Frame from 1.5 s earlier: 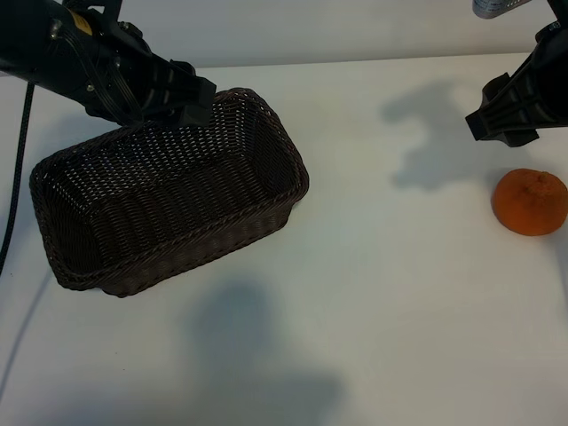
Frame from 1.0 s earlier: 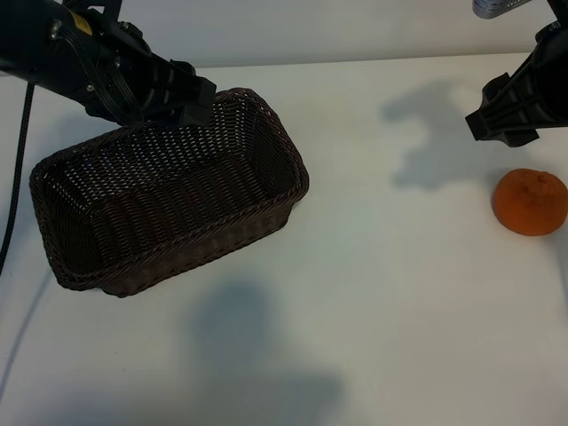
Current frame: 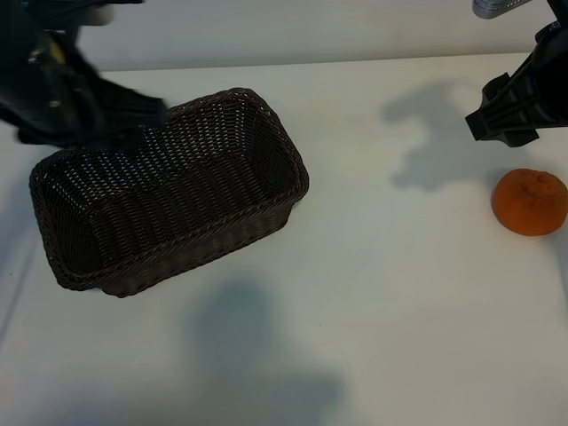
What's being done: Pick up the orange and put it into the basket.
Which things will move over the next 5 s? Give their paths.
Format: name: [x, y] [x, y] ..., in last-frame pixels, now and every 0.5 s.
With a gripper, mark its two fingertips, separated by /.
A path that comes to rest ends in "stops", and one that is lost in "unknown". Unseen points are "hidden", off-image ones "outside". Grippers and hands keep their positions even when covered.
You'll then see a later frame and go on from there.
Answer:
dark brown wicker basket: [169, 192] [169, 192] [169, 192] [169, 192] [169, 192] [169, 192] [169, 192] [169, 192] [173, 189] [195, 188] [230, 188]
robot's left gripper: [89, 140]/[140, 143] outside/[49, 189] outside/[37, 196] outside/[33, 188] [1, 216]/[52, 198] [2, 244]/[49, 222] [37, 249]/[80, 229] [48, 252]/[90, 233] [65, 247]/[81, 240] [86, 239]/[98, 234] [129, 229]/[139, 225]

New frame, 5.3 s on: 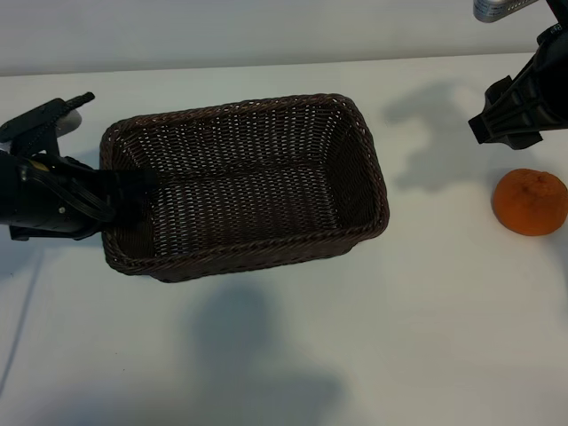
dark brown wicker basket: [244, 186] [242, 147] [261, 150] [280, 154] [298, 157] [299, 160] stops
robot's left gripper: [131, 217]/[140, 213] [125, 165]/[135, 162] [185, 164]/[194, 162] [193, 160]/[202, 157] [195, 169]/[204, 166] [195, 174]/[206, 171] [182, 185]/[225, 171] [179, 175]/[222, 161] [120, 153]/[170, 145] [93, 153]/[144, 147] outside

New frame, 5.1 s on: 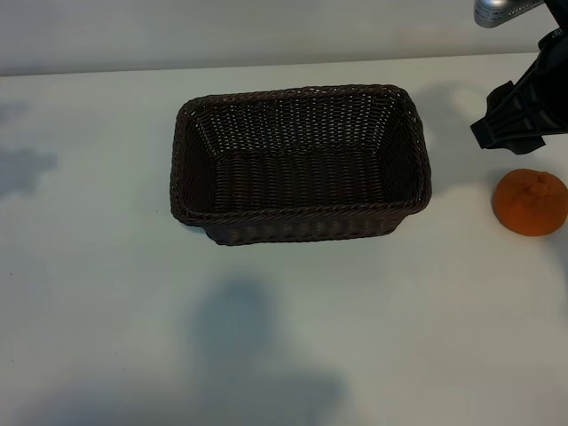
robot's right gripper: [490, 136]/[539, 112] [490, 136]/[539, 112] [490, 136]/[539, 112] [490, 134]/[538, 111] [490, 134]/[539, 110] [490, 134]/[539, 110] [490, 134]/[539, 110] [491, 134]/[539, 111] [491, 136]/[539, 112] [494, 129]/[544, 109] [536, 154]/outside

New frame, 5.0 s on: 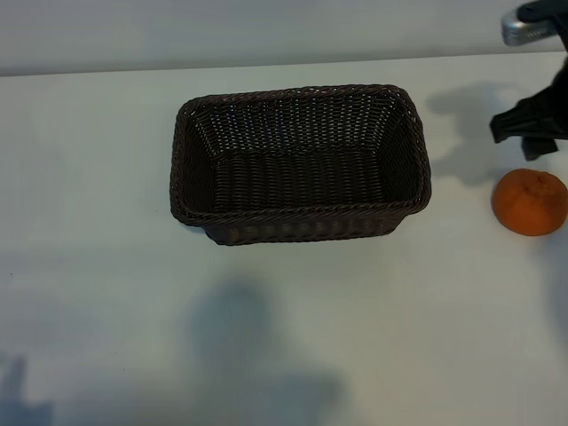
orange: [530, 202] [530, 202] [530, 202] [530, 202] [538, 184] [547, 164] [555, 144] [547, 111] [481, 92] [388, 131] [350, 170]
robot's right gripper: [532, 152]/outside [535, 150]/outside [513, 174]/[560, 168] [517, 190]/[563, 184] [532, 198]/[541, 197] [541, 175]/[548, 174] outside [566, 92]/outside [491, 67]/[498, 66] [382, 114]/[387, 112] [348, 167]/[353, 165]

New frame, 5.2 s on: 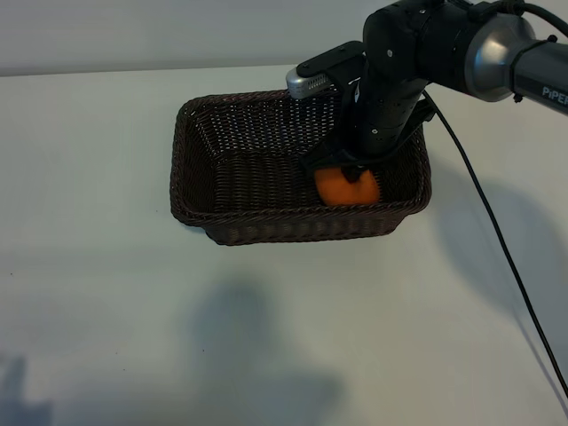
robot's right gripper: [349, 175]/[353, 173] [349, 178]/[355, 175] [335, 183]/[378, 161] [336, 145]/[377, 125] [355, 107]/[397, 87] [528, 54]/outside outside outside outside outside outside

